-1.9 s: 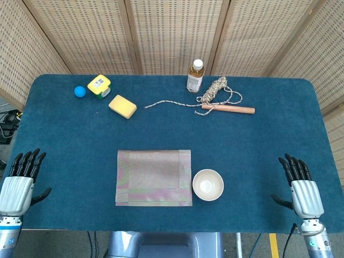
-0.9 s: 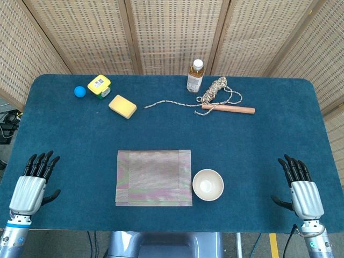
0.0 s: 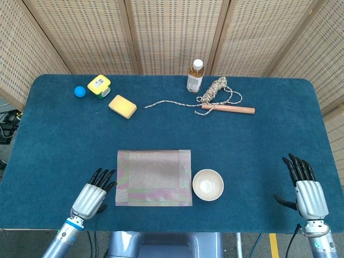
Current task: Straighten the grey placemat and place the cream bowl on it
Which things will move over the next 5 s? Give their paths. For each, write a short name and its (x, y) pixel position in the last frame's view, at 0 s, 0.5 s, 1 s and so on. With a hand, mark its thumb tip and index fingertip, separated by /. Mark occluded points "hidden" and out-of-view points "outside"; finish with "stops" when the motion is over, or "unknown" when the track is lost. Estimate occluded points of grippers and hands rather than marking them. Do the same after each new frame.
grey placemat: (154, 178) (154, 178) (154, 178) (154, 178) (158, 175) (158, 175) (157, 175) (149, 178) (138, 174) (121, 160) (117, 154)
left robot hand: (106, 205)/(116, 183) (115, 204)/(126, 182) (117, 203)/(127, 182) (120, 200)/(131, 179) (125, 196)/(134, 179) (128, 195)/(132, 185) (126, 194)/(129, 187) (111, 188)/(113, 181) (96, 165)/(97, 158) (77, 144)/(74, 133) (73, 152)/(65, 117)

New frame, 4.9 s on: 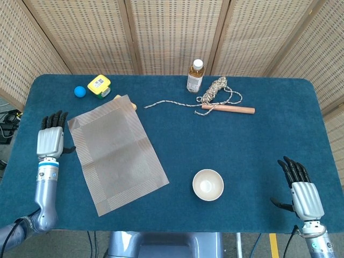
cream bowl: (208, 185) (208, 185) (208, 185) (208, 185) (208, 185) (208, 184) (210, 175) (222, 153) (237, 130) (249, 122) (252, 125)
left robot hand: (75, 147)/(67, 112) (64, 170)/(59, 133) (53, 184)/(47, 147) (53, 184)/(46, 147) (53, 184)/(46, 146) (54, 184)/(47, 146) (55, 184)/(48, 146) (54, 182)/(48, 145) (55, 182)/(48, 145) (56, 181)/(50, 145) (57, 182)/(52, 146)
right robot hand: (271, 198)/(278, 161) (269, 200)/(274, 162) (246, 205)/(243, 176) (220, 207)/(216, 185) (214, 205)/(211, 190) (214, 202)/(212, 192) (213, 192)/(214, 188) (220, 171)/(221, 167) (235, 147)/(236, 142) (247, 136)/(248, 131) (249, 143)/(249, 127)

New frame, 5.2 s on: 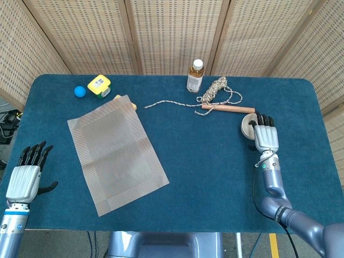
right robot hand: (249, 146)/(249, 124) (225, 165)/(219, 136) (188, 183)/(175, 154) (175, 186)/(162, 155) (172, 190)/(161, 158) (168, 191)/(159, 159) (165, 189)/(157, 157) (163, 188)/(157, 155) (160, 180)/(156, 152) (161, 178)/(161, 171) (161, 177)/(162, 174)

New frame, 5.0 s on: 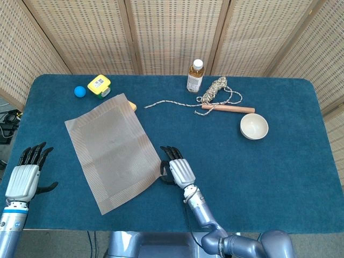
grey placemat: (114, 152) (114, 152) (121, 157) (138, 161) (163, 162) (180, 159) (187, 158) stops
left robot hand: (58, 183)/(53, 148) (58, 183)/(53, 148) (59, 184)/(55, 149) (60, 184)/(57, 149) (60, 184)/(57, 149) (61, 184)/(57, 149) (61, 184)/(58, 149) (65, 183)/(62, 149) (78, 175)/(82, 150) (100, 167)/(106, 150) (117, 169)/(125, 152)
right robot hand: (161, 177)/(162, 174) (160, 177)/(161, 174) (169, 181)/(170, 178) (190, 177)/(191, 174) (220, 163)/(221, 158) (236, 146)/(237, 142) (250, 146)/(249, 121) (263, 163)/(269, 127) (271, 173)/(284, 136) (274, 173)/(291, 136) (275, 172)/(292, 135)

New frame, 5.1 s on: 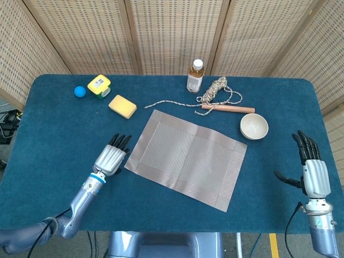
grey placemat: (189, 159) (189, 159) (190, 159) (189, 162) (185, 168) (181, 175) (179, 177) stops
left robot hand: (120, 170)/(128, 153) (129, 168)/(136, 157) (132, 168)/(136, 161) (131, 176)/(135, 170) (130, 196)/(136, 190) (129, 211)/(135, 206) (126, 213)/(133, 209) (122, 214)/(133, 201) (106, 203)/(118, 175) (83, 184)/(87, 153) (71, 176)/(70, 143)
right robot hand: (275, 171)/(292, 134) (275, 171)/(294, 134) (275, 171)/(293, 134) (274, 172)/(292, 135) (273, 173)/(292, 135) (272, 174)/(290, 136) (271, 174)/(288, 137) (269, 176)/(285, 138) (266, 173)/(279, 135) (261, 162)/(269, 127) (255, 149)/(255, 120)

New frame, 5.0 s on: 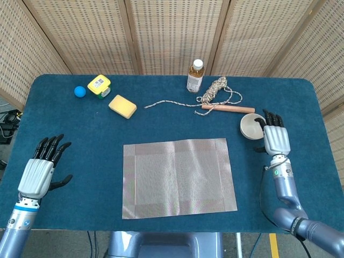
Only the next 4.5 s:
cream bowl: (254, 126) (254, 126) (254, 126) (253, 123) (254, 122) (233, 133) (207, 152) (186, 172) stops
left robot hand: (71, 176)/(70, 143) (74, 176)/(74, 144) (75, 176)/(75, 144) (76, 176)/(76, 144) (76, 176)/(77, 144) (78, 178)/(79, 147) (78, 180)/(79, 150) (76, 180)/(78, 153) stops
right robot hand: (255, 149)/(255, 120) (255, 147)/(256, 128) (254, 143)/(256, 133) (252, 139)/(254, 132) (249, 138)/(252, 133) (229, 149)/(232, 145) (207, 169)/(208, 164) (190, 190)/(190, 185) (191, 191)/(191, 187) (192, 191)/(190, 183)

